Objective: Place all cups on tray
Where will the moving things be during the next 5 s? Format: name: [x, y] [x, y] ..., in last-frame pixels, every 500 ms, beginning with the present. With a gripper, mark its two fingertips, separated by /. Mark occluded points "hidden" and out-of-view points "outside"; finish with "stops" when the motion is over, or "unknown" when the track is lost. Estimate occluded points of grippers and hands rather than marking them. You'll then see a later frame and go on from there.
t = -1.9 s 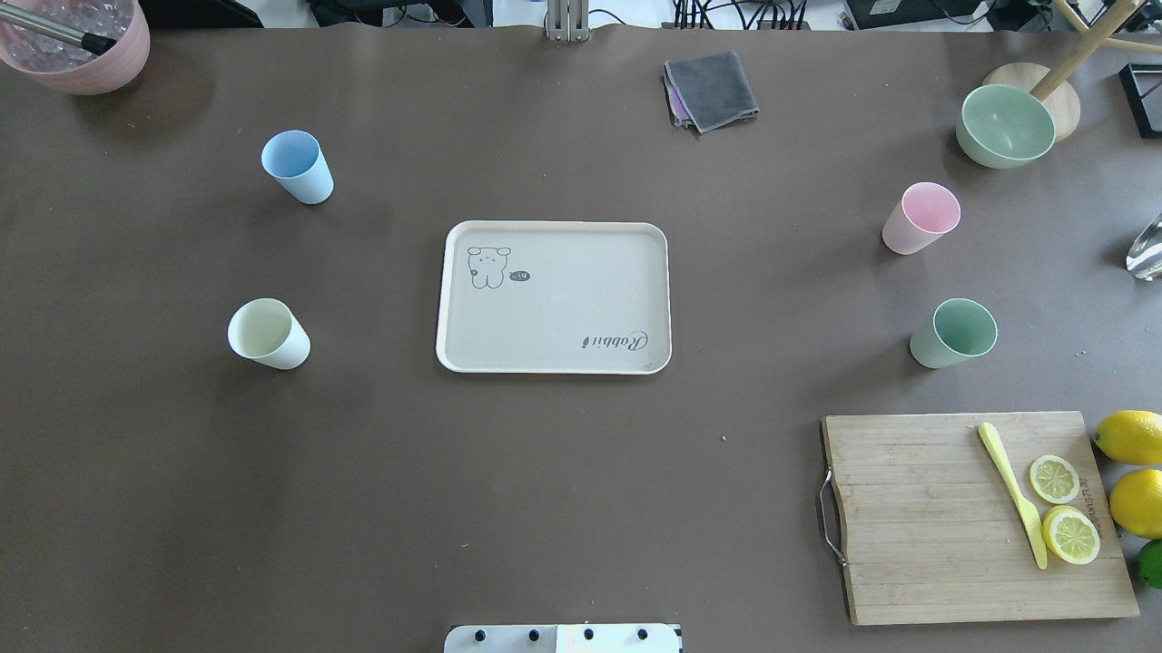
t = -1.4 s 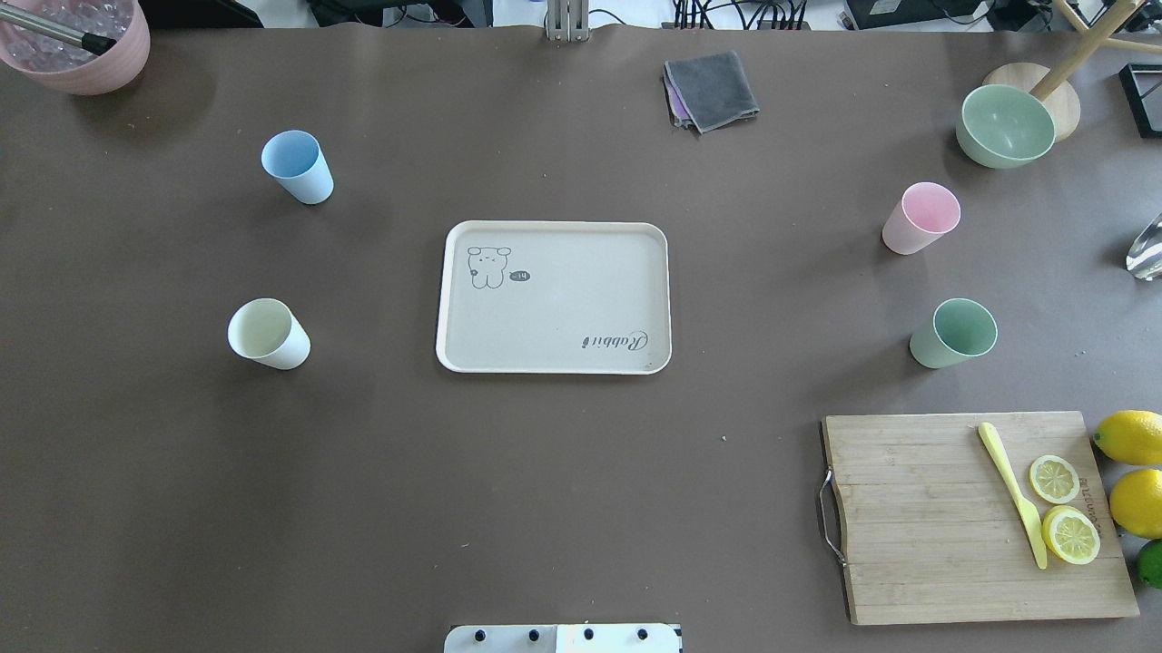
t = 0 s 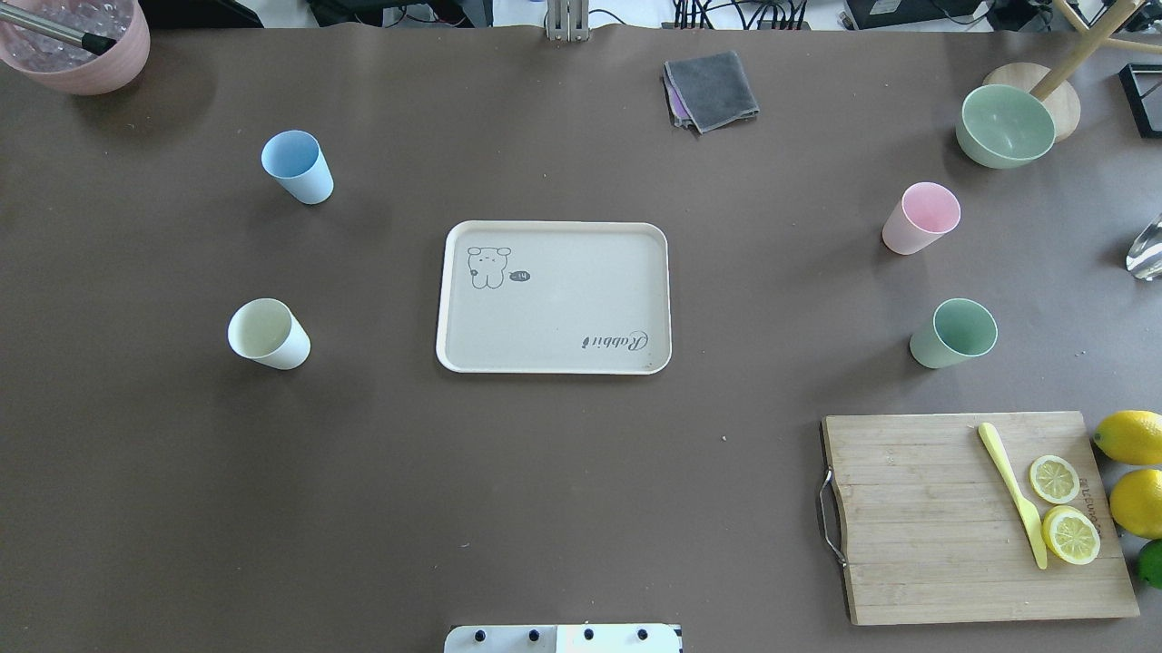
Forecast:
cream cup: [269, 334] [269, 334] [269, 334] [269, 334] [269, 333] [288, 328] [363, 305] [431, 292] [466, 305] [479, 310] [477, 310]
robot's left gripper: outside outside [108, 296]/[172, 297] [183, 313]/[246, 314] [212, 315]/[253, 316] [256, 329]/[258, 329] [335, 293]/[337, 293] [425, 286]/[427, 286] [452, 300]/[454, 300] [422, 275]/[452, 277] [212, 204]/[289, 222]
robot's right gripper: outside [1150, 219]/outside [1104, 227]/outside [1102, 230]/outside [1101, 231]/outside [1102, 231]/outside [1103, 233]/outside [1102, 237]/outside [1098, 240]/outside [1079, 230]/[1153, 232] [1010, 175]/[1079, 175]

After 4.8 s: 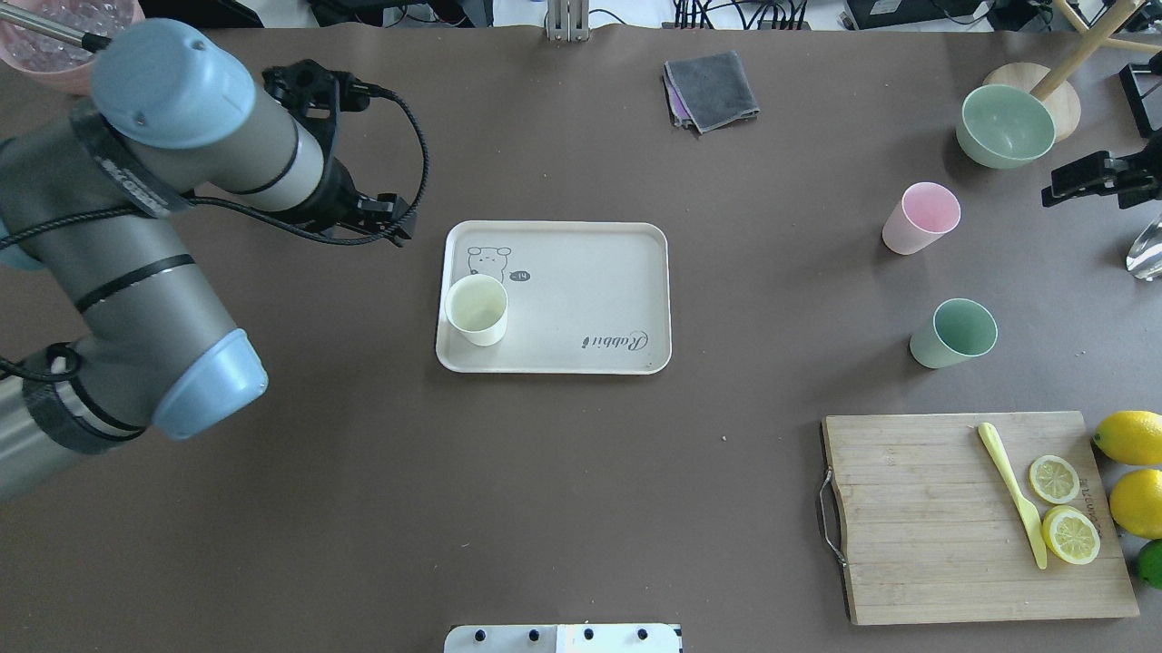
pink cup: [921, 218] [921, 218] [921, 218] [917, 220] [846, 191] [738, 200] [623, 238] stops
robot's left gripper: [328, 230]/[391, 237] [107, 193]/[183, 219] [80, 194]/[155, 222] [82, 195]/[157, 222] [89, 194]/[162, 220] [90, 195]/[163, 221] [91, 195]/[163, 221] [91, 195]/[164, 221] [133, 166]/[203, 188] [191, 121]/[258, 131] [218, 124]/[280, 131]
robot's right gripper: [1047, 198]/[1118, 199] [961, 177]/[1026, 176] [931, 215]/[982, 212] [939, 223]/[950, 222] [881, 184]/[885, 184] [736, 197]/[739, 198] [649, 242]/[653, 244] [633, 226]/[669, 240] [711, 180]/[782, 201] [876, 195]/[956, 207] [944, 221]/[1026, 227]

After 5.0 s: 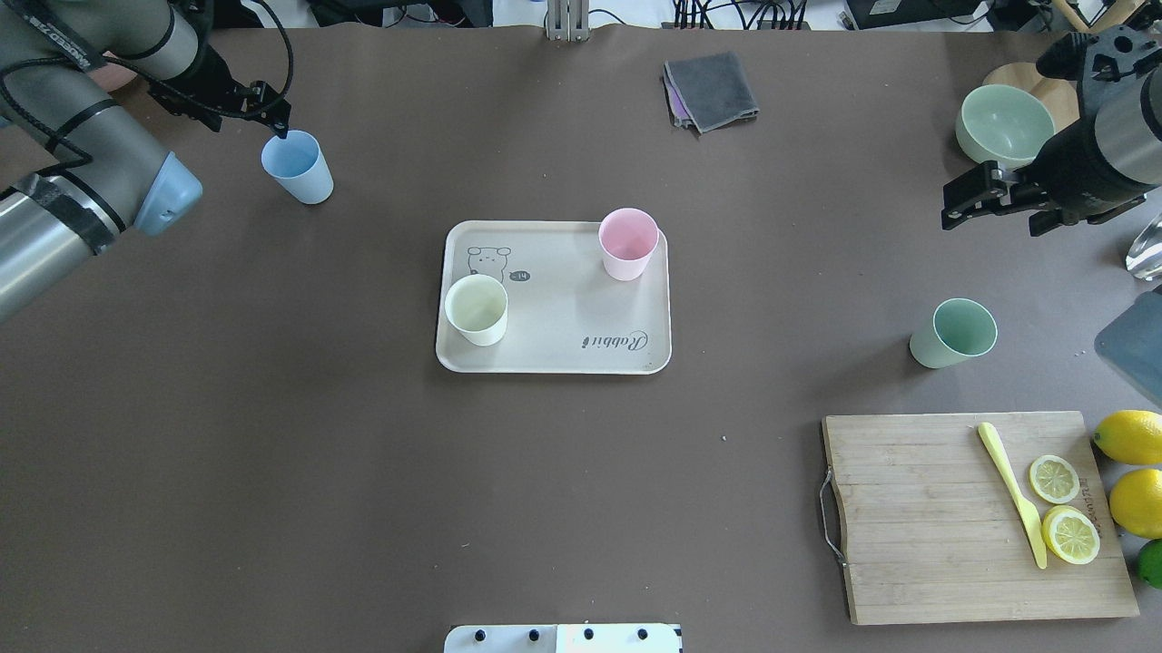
blue cup: [298, 167] [299, 167] [313, 166] [405, 180] [454, 205] [486, 234] stops
green cup: [953, 334] [953, 334] [953, 334] [953, 334] [953, 334] [953, 334] [953, 334] [953, 334] [947, 332] [881, 316] [814, 299]
robot's left gripper: [222, 127]/[283, 135] [247, 160]/[300, 169] [288, 161]/[292, 162] [372, 168]/[374, 169] [460, 222]/[462, 222] [462, 235]/[475, 236] [362, 174]/[424, 182] [195, 138]/[260, 157] [178, 137]/[242, 158] stops
robot's right gripper: [946, 222]/[1028, 227] [954, 227]/[1036, 232] [961, 231]/[1043, 235] [1014, 253]/[1097, 249] [1046, 274]/[1121, 268] [1048, 277]/[1123, 271] [1046, 278]/[1120, 274] [1014, 296]/[1083, 294] [964, 324]/[1024, 322] [970, 334]/[983, 334] [908, 300]/[912, 300]

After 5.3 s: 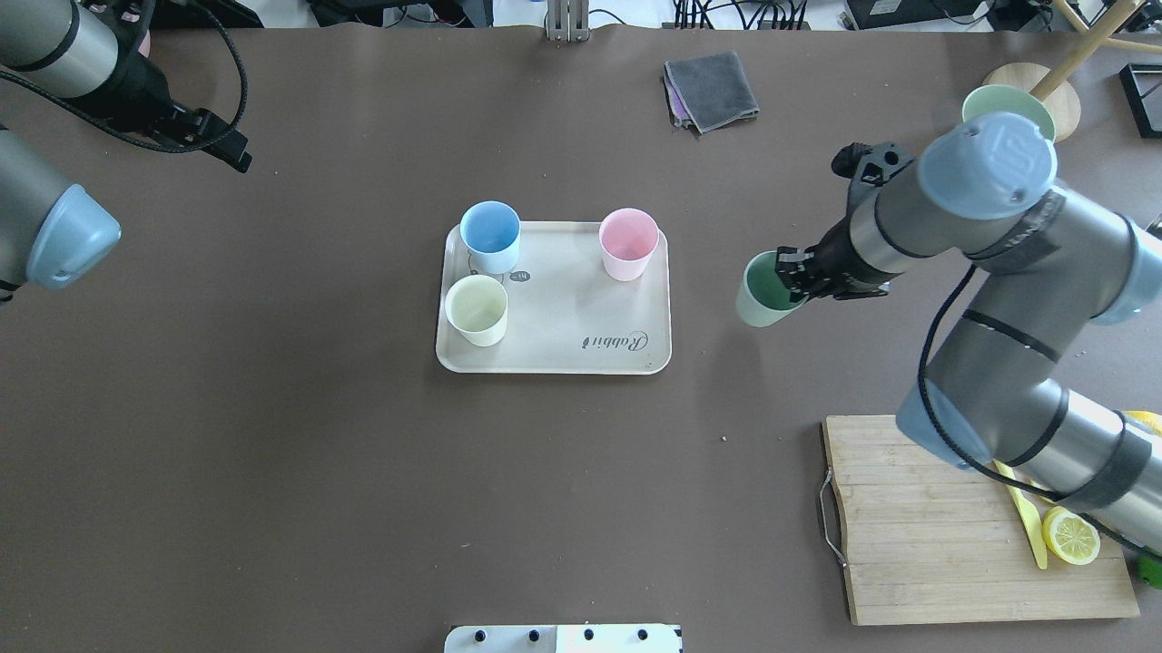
green cup: [772, 288] [630, 300] [615, 302] stops
robot's left gripper: [179, 144]/[243, 164] [180, 145]/[244, 165] [181, 146]/[245, 166] [153, 146]/[219, 166] outside/[29, 175] outside outside outside outside stops
robot's right gripper: [799, 294]/[803, 294] [654, 310]/[657, 311] [623, 301]/[644, 308] [686, 225]/[756, 243] [954, 191]/[1030, 188] outside outside outside stops

